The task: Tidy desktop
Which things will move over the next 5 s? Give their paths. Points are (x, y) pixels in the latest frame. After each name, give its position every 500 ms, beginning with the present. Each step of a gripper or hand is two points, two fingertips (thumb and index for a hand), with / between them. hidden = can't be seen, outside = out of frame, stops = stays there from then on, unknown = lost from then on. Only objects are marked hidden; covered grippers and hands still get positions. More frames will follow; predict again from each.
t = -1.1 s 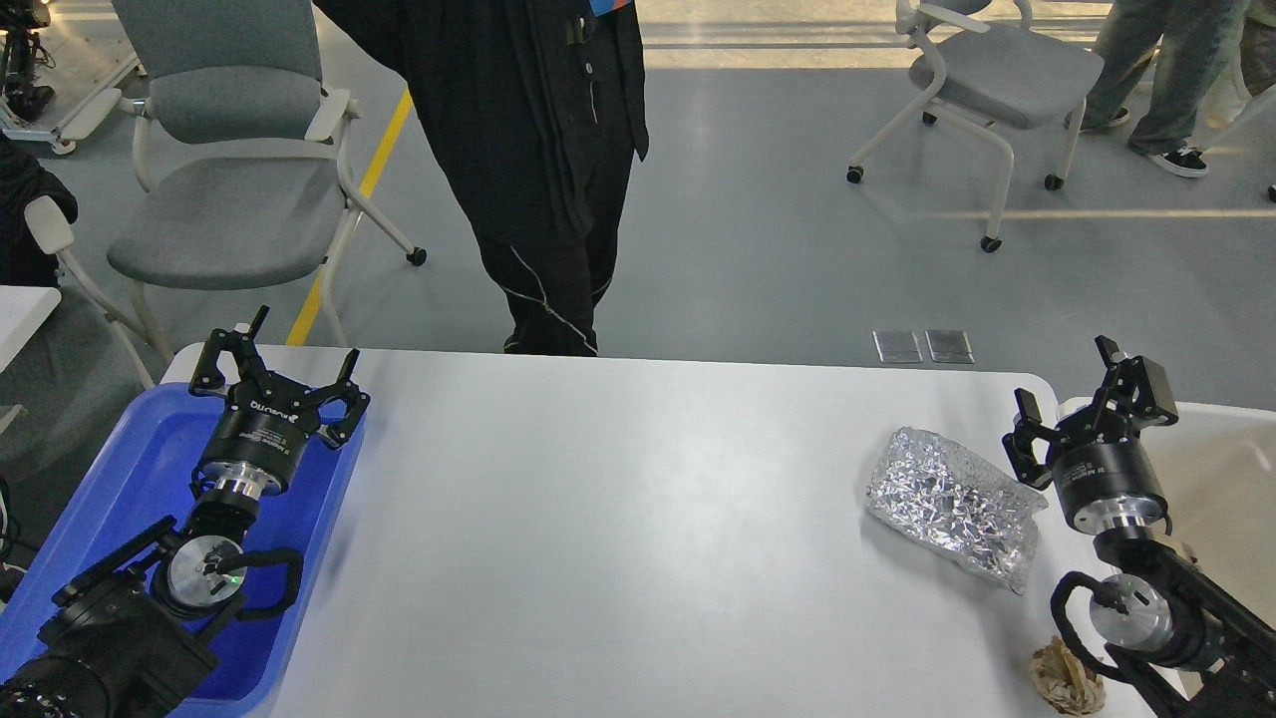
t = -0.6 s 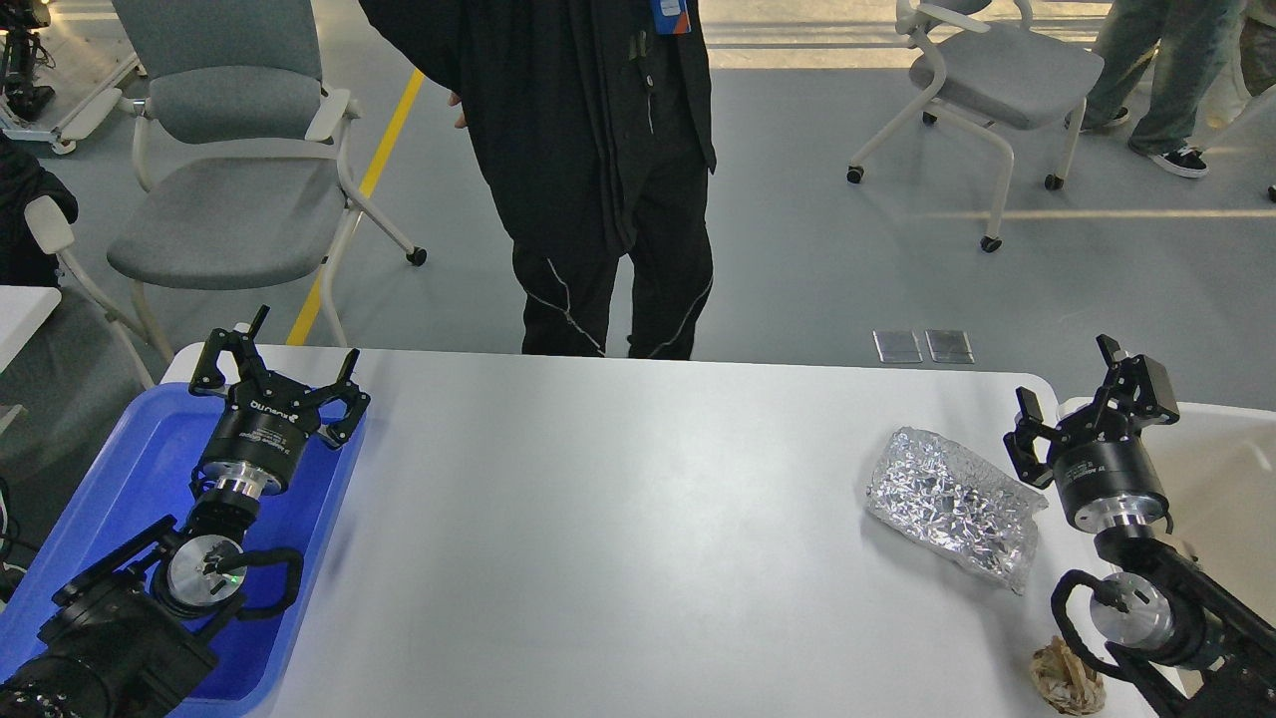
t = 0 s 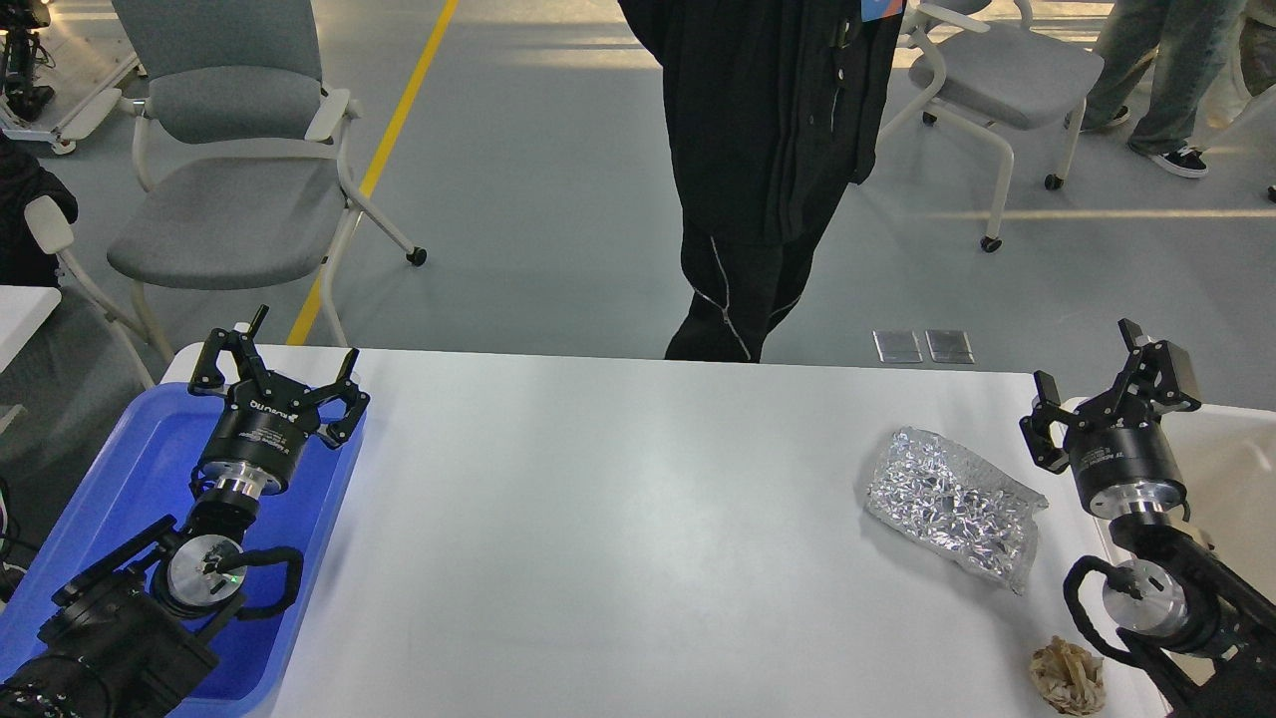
silver foil bag: (953, 507) (953, 507) (953, 507) (953, 507) (953, 507) (953, 507) (952, 517) (952, 524) (964, 492) (1006, 444) (1057, 376)
hand of person in black jacket on the left: outside outside outside outside (1177, 302)/(1192, 308) (1143, 287)/(1157, 292) (1157, 285)/(1172, 292) (1178, 289)/(1194, 296) (1171, 298)/(1186, 303) (1148, 292)/(1163, 298) (1132, 285)/(1145, 293)
robot's right gripper: (1142, 325)/(1061, 370) (1094, 307)/(1026, 366) (984, 344)/(984, 411) (957, 408)/(1008, 447) (981, 490)/(1051, 508) (983, 514)/(1045, 527) (1014, 519)/(1014, 519) (1008, 517)/(1008, 517) (1014, 479)/(1014, 479) (1075, 413)/(1075, 413) (1121, 347)/(1121, 347)

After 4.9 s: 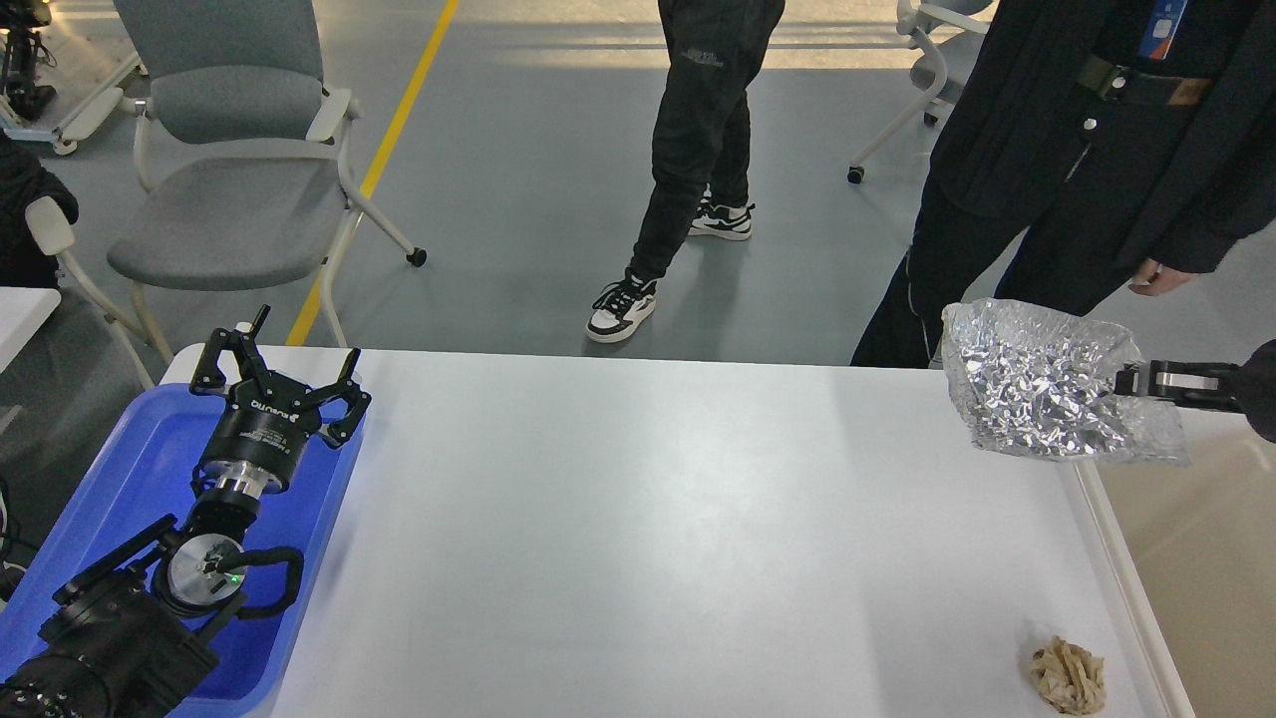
silver foil bag: (1051, 381) (1093, 350) (1193, 305) (1234, 368) (1264, 470) (1264, 527) hidden hidden hidden hidden hidden
hand of person in black jacket on the left: (1132, 285)/(1144, 293) (1132, 281)/(1148, 291) outside outside (1182, 273)/(1176, 281) (1201, 270)/(1195, 276) (1210, 268)/(1201, 274) (1210, 267)/(1200, 273) (1217, 274)/(1204, 281) (1229, 285)/(1215, 293) (1216, 279)/(1200, 287)
hand of person in sweatshirt on the left: outside outside (395, 8)/(393, 20) (311, 14)/(302, 23) (202, 26)/(187, 32) (121, 81)/(105, 88) (49, 136)/(37, 149) (14, 153)/(7, 168) (15, 123)/(19, 142) (21, 112)/(27, 130) (28, 117)/(21, 135)
hand of person in sweatshirt on the right: outside outside (421, 2)/(433, 8) (317, 30)/(327, 41) (186, 74)/(191, 93) (99, 99)/(96, 114) (33, 116)/(34, 131) (4, 124)/(6, 140) (21, 118)/(21, 133) (36, 116)/(38, 129) (38, 115)/(36, 127)
robot's right gripper: (1117, 352)/(1117, 352) (1155, 326)/(1155, 326) (1273, 320)/(1273, 320) outside outside outside outside outside outside (1212, 424)/(1179, 493) (1134, 337)/(1077, 397)

